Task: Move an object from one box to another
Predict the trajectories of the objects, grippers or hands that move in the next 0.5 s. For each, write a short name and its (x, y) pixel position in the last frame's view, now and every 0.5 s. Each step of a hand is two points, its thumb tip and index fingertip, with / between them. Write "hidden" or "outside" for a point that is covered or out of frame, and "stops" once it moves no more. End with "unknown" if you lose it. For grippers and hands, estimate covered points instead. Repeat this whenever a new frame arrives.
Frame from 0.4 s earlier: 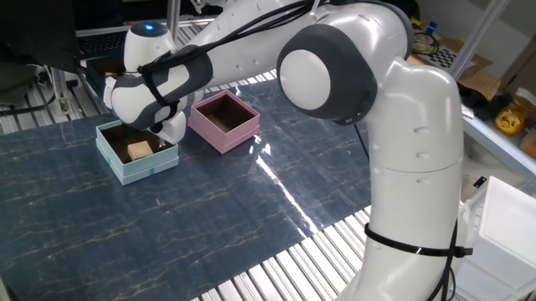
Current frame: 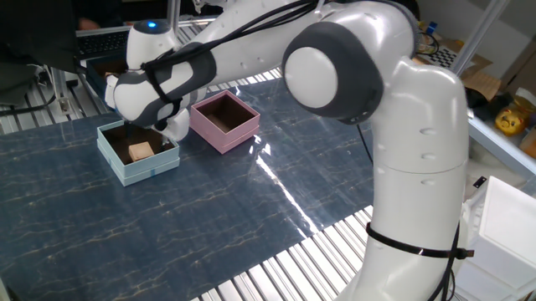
human hand: (96, 24)/(97, 28) (120, 17)/(121, 23)

